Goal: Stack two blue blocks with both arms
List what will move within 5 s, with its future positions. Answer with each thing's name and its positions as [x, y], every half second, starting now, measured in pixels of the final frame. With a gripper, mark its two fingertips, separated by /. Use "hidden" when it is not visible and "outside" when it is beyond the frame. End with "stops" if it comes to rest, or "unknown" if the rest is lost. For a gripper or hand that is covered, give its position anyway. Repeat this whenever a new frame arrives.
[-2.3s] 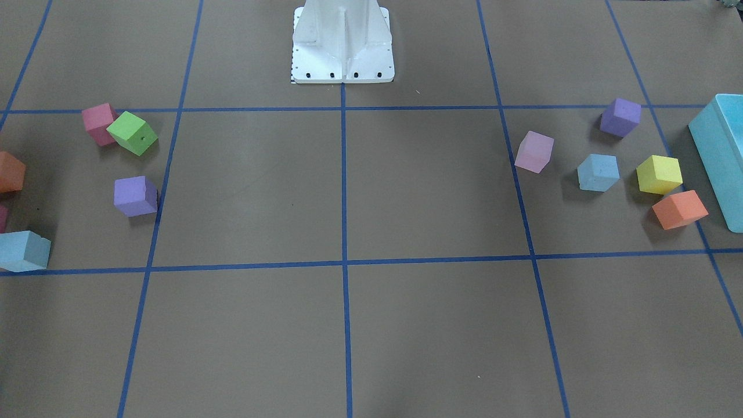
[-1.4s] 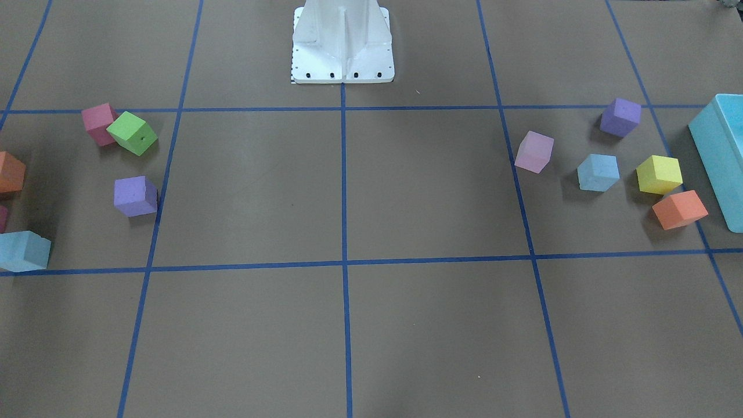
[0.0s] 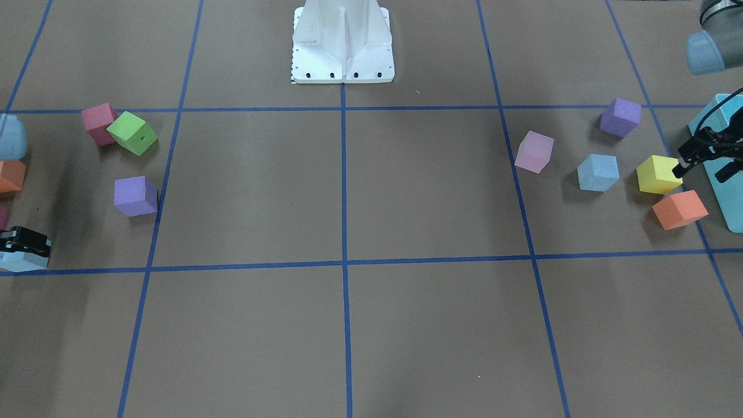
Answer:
light blue block: [23, 252] [23, 252] [23, 252] [23, 252] [23, 252] [24, 252] [25, 251] [26, 251] [30, 253] [56, 259] [136, 222]
robot's left gripper: [717, 180]/[676, 175] [707, 180]/[667, 175] [706, 180]/[666, 175] [704, 179]/[664, 174] [704, 179]/[664, 174] [703, 179]/[663, 173] [703, 178]/[663, 173] [703, 178]/[663, 173] [702, 178]/[662, 173] [680, 182]/[640, 180] [647, 185]/[609, 184]
robot's right gripper: [45, 252]/outside [41, 250]/outside [34, 241]/outside [35, 242]/outside [37, 245]/outside [37, 247]/outside [38, 248]/[1, 252] [38, 250]/[6, 253] [43, 254]/[12, 257] [69, 259]/[38, 261] [150, 222]/[121, 221]

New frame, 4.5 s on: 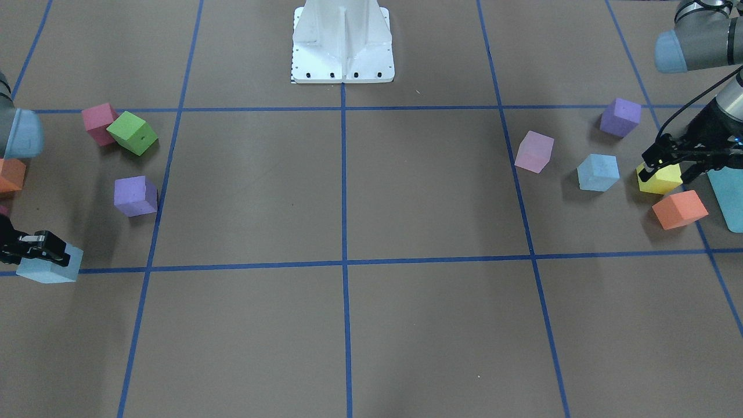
light blue block: [50, 262] [130, 225] [194, 192] [241, 171] [265, 168] [289, 165] [310, 165] [326, 172] [342, 179] [345, 184] [346, 186]
robot's left gripper: [682, 182]/[642, 179] [649, 185]/[611, 184] [629, 184]/[591, 182] [631, 178]/[593, 175] [626, 175]/[588, 172] [622, 174]/[584, 171] [619, 174]/[582, 170] [616, 174]/[580, 170] [614, 175]/[581, 172] [611, 176]/[582, 174] [608, 177]/[584, 175]
robot's right gripper: [66, 260]/[35, 263] [143, 225]/[114, 225] [210, 190]/[183, 188] [256, 166]/[231, 164] [289, 154]/[265, 153] [310, 160]/[286, 159] [335, 171]/[311, 170] [350, 176]/[326, 176] [355, 180]/[329, 180] [359, 180]/[322, 180] [338, 194]/[296, 195]

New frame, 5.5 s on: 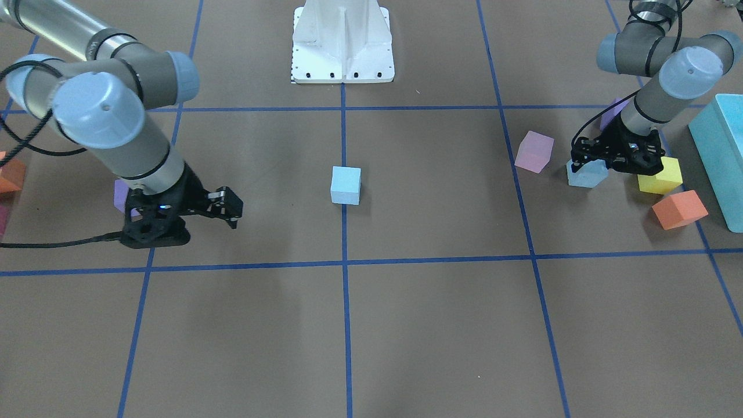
light blue block: [587, 170] [573, 167] [517, 166] [439, 166] [372, 169] [350, 180] [349, 178] stops
robot's left gripper: [596, 173]/[574, 170] [570, 170]/[547, 167] [507, 158]/[479, 157] [425, 153]/[397, 154] [385, 169]/[357, 170] [364, 183]/[336, 183] [362, 183]/[335, 183] [360, 177]/[334, 177] [360, 176]/[332, 176] [363, 176]/[333, 177] [366, 171]/[325, 171]
robot's right gripper: [234, 224]/[187, 228] [81, 240]/[27, 249] outside outside outside stops

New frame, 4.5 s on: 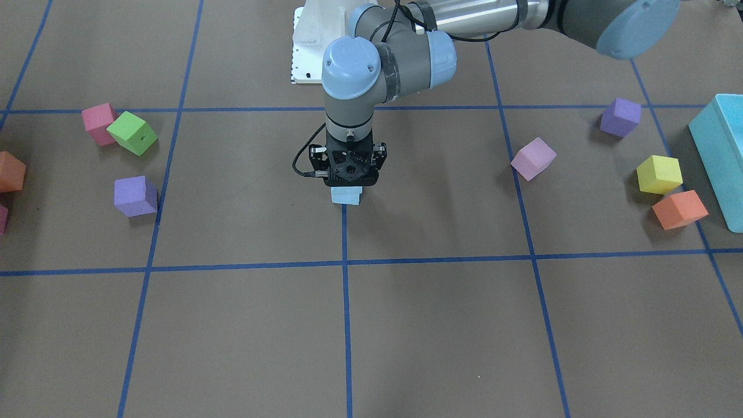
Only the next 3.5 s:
robot's left gripper: [363, 176]/[333, 177] [366, 172]/[326, 172] [386, 160]/[341, 155] [532, 184]/[482, 173] outside/[692, 180] outside outside outside

